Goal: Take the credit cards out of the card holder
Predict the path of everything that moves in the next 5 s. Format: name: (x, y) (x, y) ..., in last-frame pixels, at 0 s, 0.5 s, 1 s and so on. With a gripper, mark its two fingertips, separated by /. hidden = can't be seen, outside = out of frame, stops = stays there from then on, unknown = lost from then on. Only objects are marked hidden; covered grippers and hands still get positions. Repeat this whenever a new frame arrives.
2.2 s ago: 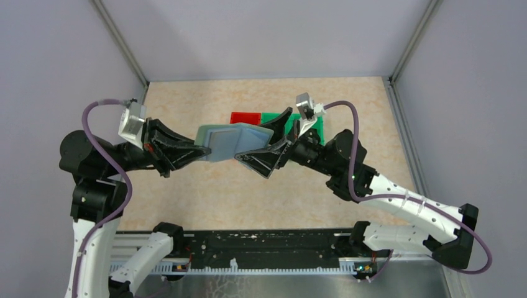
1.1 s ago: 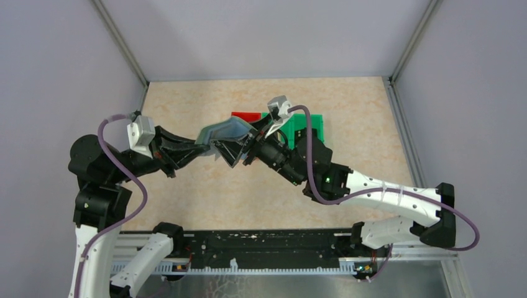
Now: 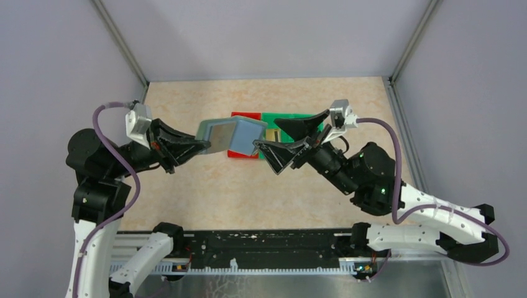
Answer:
pale green card holder: (231, 137) (237, 158) (237, 166) (234, 156) (229, 153) (228, 150) (224, 148) (209, 147) (199, 150) (198, 158) (203, 164)
robot's left gripper: (210, 140)/(210, 140) (218, 159)/(218, 159) (215, 164)/(215, 164) (213, 154)/(213, 154) (213, 153)/(212, 161) (212, 151)/(212, 161) (209, 148)/(213, 164) (203, 141)/(212, 159) (203, 142)/(211, 159) (207, 151)/(213, 169) (209, 161)/(213, 180)
robot's right gripper: (253, 140)/(273, 120) (230, 159)/(242, 128) (239, 164)/(240, 148) (242, 159)/(242, 158) (238, 157)/(238, 156) (239, 157)/(239, 156) (223, 145)/(224, 144) (213, 146)/(214, 145) (208, 147)/(210, 146) (212, 150)/(213, 149) (214, 151)/(215, 150)

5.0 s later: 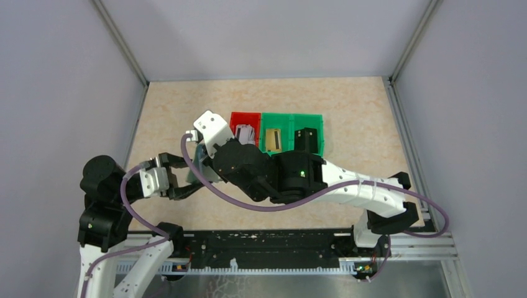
pale green card holder: (203, 165) (205, 157) (201, 154) (207, 154) (208, 152) (204, 151) (207, 152) (204, 150) (203, 147) (198, 153) (213, 162)
robot's left gripper: (209, 162)/(213, 180) (207, 163)/(212, 183) (200, 155)/(206, 168) (200, 157)/(204, 167) (202, 157)/(206, 167) (200, 153)/(205, 163) (203, 159)/(207, 170) (201, 156)/(205, 165) (200, 152)/(204, 160) (192, 142)/(196, 147) (204, 157)/(204, 157)
robot's right gripper: (214, 151)/(215, 150) (213, 146)/(214, 145) (213, 145)/(214, 144) (218, 144)/(219, 143) (218, 145)/(219, 144) (218, 145)/(219, 144) (218, 145)/(219, 144) (217, 145)/(218, 144) (216, 144)/(217, 143) (214, 153)/(215, 152) (217, 162)/(232, 145)

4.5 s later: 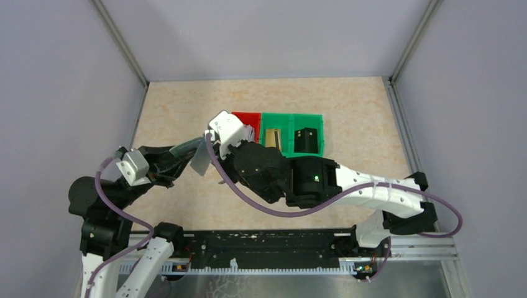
pale green card holder: (198, 153) (214, 163) (216, 158) (220, 163) (228, 172) (229, 176) (231, 178) (230, 171) (227, 153) stops
silver credit card: hidden hidden hidden (209, 159) (214, 167) (213, 173) (213, 176) (214, 170) (216, 153) stops
robot's left gripper: (193, 142)/(197, 147) (204, 157)/(204, 157) (207, 152)/(207, 152) (211, 158)/(211, 158) (219, 167)/(219, 167) (219, 171)/(219, 171) (219, 169)/(217, 181) (220, 178)/(220, 178) (221, 155)/(221, 155) stops
robot's right gripper: (214, 154)/(215, 153) (216, 162)/(232, 144) (213, 152)/(233, 127) (214, 164)/(224, 148) (224, 178)/(225, 167) (222, 168)/(222, 167) (224, 170)/(224, 169) (224, 170)/(224, 168) (248, 138)/(249, 129) (230, 162)/(232, 157) (226, 163)/(227, 159)

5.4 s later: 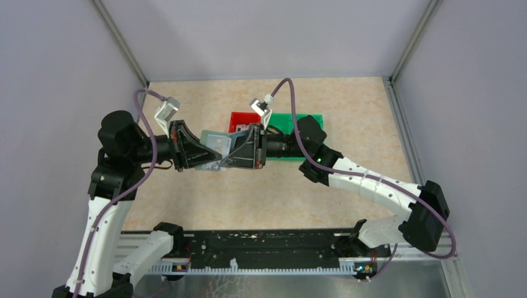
pale green card holder: (226, 151) (226, 153) (228, 153) (226, 152) (227, 149) (225, 147) (224, 150) (224, 153) (225, 157) (226, 164) (226, 172)
silver credit card: (217, 151) (220, 155) (224, 155) (230, 157) (244, 150) (268, 134) (253, 130) (243, 131) (247, 134) (248, 134) hidden
robot's left gripper: (222, 155)/(222, 155) (223, 154)/(222, 159) (223, 154)/(223, 155) (222, 155)/(222, 155) (221, 148)/(221, 149) (219, 146)/(219, 146) (217, 151)/(217, 152) (215, 154)/(216, 154) (215, 157)/(215, 157) (216, 164)/(216, 164) (217, 172)/(217, 173)
robot's right gripper: (220, 163)/(220, 162) (225, 166)/(225, 166) (232, 165)/(232, 164) (233, 165)/(232, 160) (248, 155)/(248, 155) (279, 136)/(279, 136) (251, 134)/(252, 134) (240, 136)/(241, 136) (241, 131)/(249, 131) (248, 101)/(259, 84) (220, 179)/(220, 159)

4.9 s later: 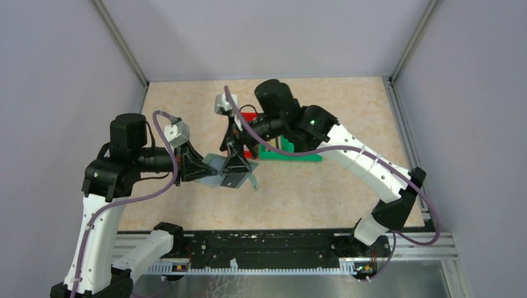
pale green card holder: (226, 171) (226, 180) (223, 158) (220, 142) (225, 140) (228, 140) (228, 154) (228, 164) (221, 148) stops
robot's left gripper: (218, 170)/(218, 171) (215, 174)/(216, 178) (207, 149)/(216, 174) (212, 145)/(217, 169) (212, 145)/(214, 169) (217, 153)/(217, 158) (218, 159)/(218, 159) (217, 166)/(217, 166) (213, 139)/(213, 139) (210, 141)/(210, 141) (211, 144)/(211, 144)
robot's right gripper: (220, 173)/(220, 150) (222, 173)/(222, 172) (225, 148)/(225, 148) (231, 134)/(231, 133) (233, 136)/(233, 136) (238, 137)/(238, 136) (228, 139)/(233, 123) (222, 163)/(230, 134) (228, 166)/(240, 133) (215, 164)/(228, 132) (209, 154)/(224, 126)

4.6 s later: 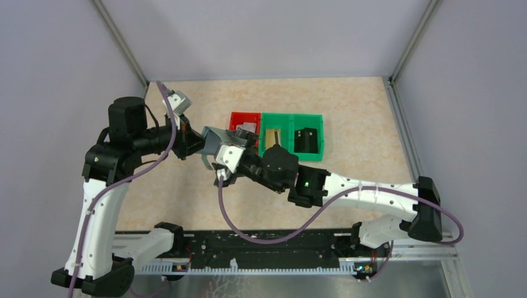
robot's left gripper: (210, 142)/(210, 142) (211, 145)/(211, 145) (211, 145)/(211, 145) (213, 146)/(213, 146) (214, 148)/(214, 148) (214, 151)/(214, 151) (214, 152)/(214, 152) (214, 154)/(214, 154) (213, 155)/(213, 155) (210, 150)/(216, 168) (212, 152)/(214, 161)
robot's right gripper: (212, 162)/(225, 131) (210, 151)/(225, 125) (217, 142)/(234, 117) (230, 136)/(250, 114) (232, 140)/(250, 118) (234, 140)/(252, 119) (238, 147)/(254, 124) (230, 149)/(241, 129) (227, 139)/(228, 138) (228, 134)/(229, 133) (231, 136)/(231, 135)

